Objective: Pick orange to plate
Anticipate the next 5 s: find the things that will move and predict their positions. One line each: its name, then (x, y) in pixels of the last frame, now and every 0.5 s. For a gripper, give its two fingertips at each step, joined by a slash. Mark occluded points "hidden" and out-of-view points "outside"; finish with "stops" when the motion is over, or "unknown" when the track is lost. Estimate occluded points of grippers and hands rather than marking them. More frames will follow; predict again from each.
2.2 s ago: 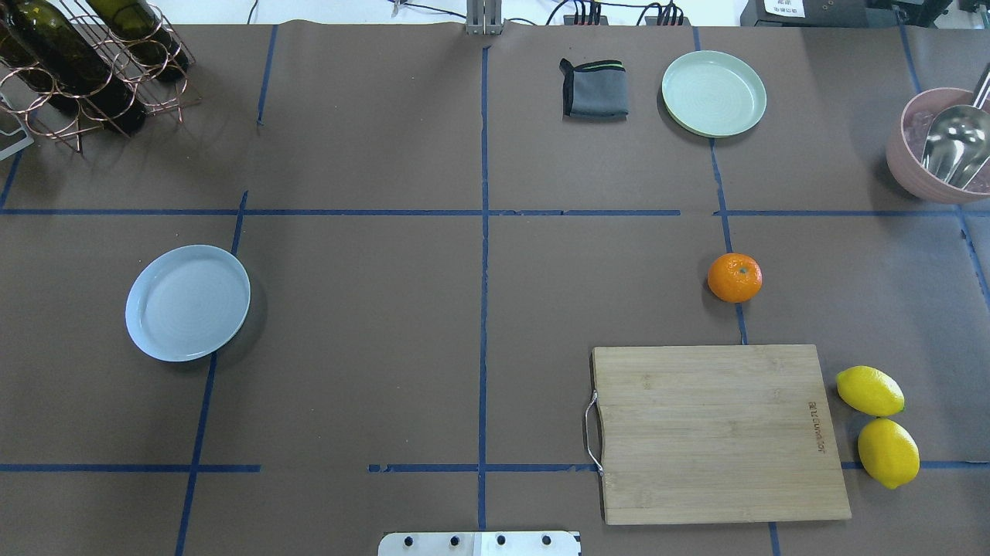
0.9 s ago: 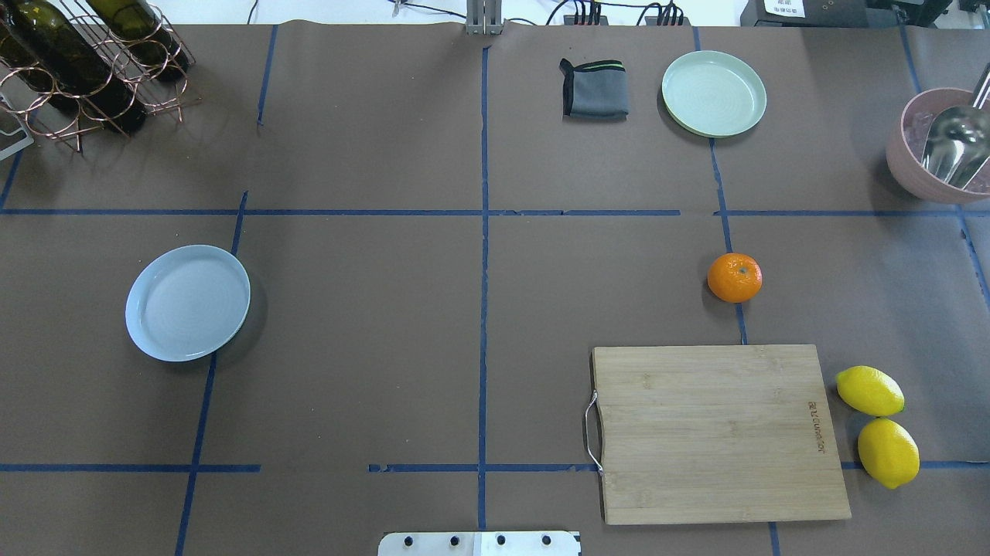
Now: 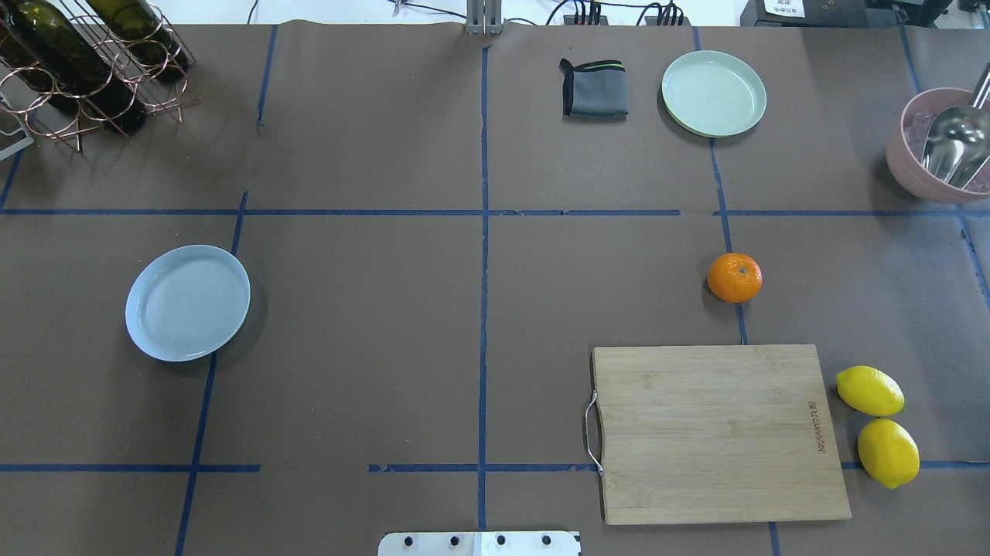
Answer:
light blue plate: (187, 303) (187, 303) (187, 303) (189, 301) (230, 275) (327, 251) (451, 250) (485, 278) stops
robot's left gripper: outside (41, 264)/(83, 269) (107, 291)/(138, 290) (142, 289)/(152, 289) (163, 280)/(164, 280) (264, 229)/(266, 229) (399, 244)/(401, 244) (430, 269)/(434, 269) (413, 264)/(451, 265) (320, 210)/(374, 226) (73, 109)/(127, 149)

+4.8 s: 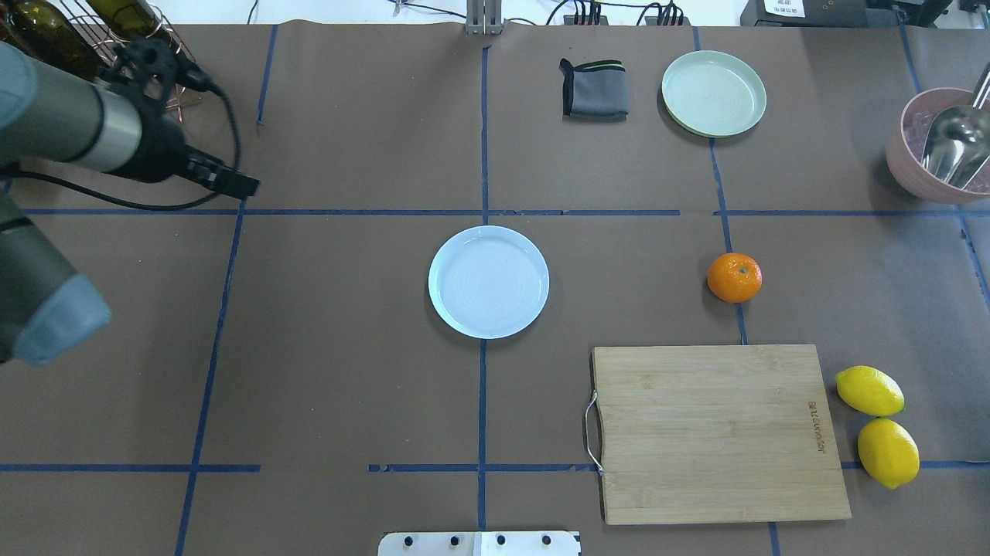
orange: (735, 278) (735, 278) (735, 278) (735, 278) (735, 278) (735, 278) (735, 278) (735, 278) (735, 278) (635, 266) (537, 261)
robot's left gripper: (208, 161)/(262, 189) outside outside outside outside outside stops
robot's right gripper: outside outside outside (911, 203)/(964, 183) (763, 231)/(818, 217) (719, 254)/(773, 240) (714, 268)/(768, 253) (710, 279)/(763, 263) (707, 284)/(756, 268) (622, 266)/(667, 258) (510, 258)/(558, 255)

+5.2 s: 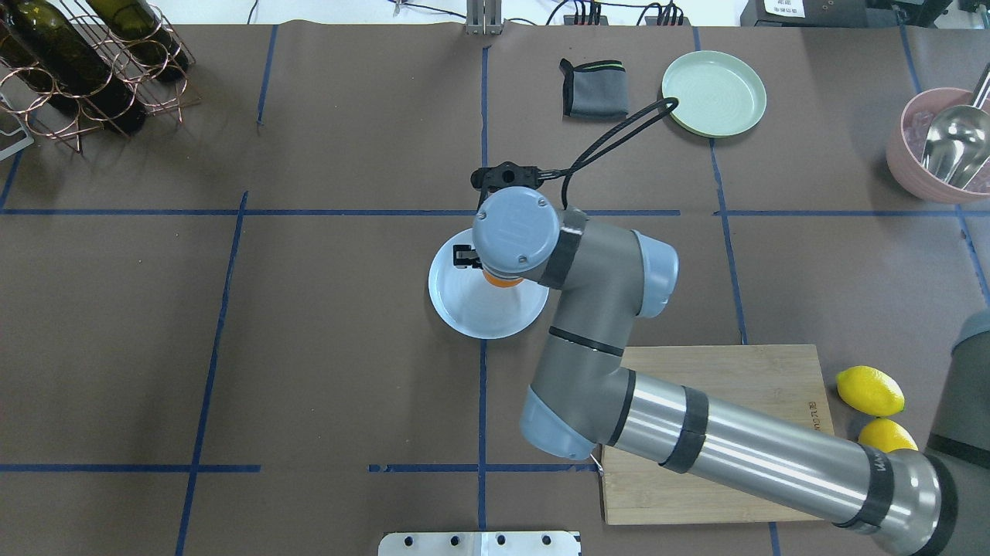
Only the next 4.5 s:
robot's right gripper: (485, 261)/(532, 259) (467, 271)/(513, 269) (460, 267)/(517, 264) (530, 199)/(593, 189) (776, 140)/(834, 114) outside outside outside stops

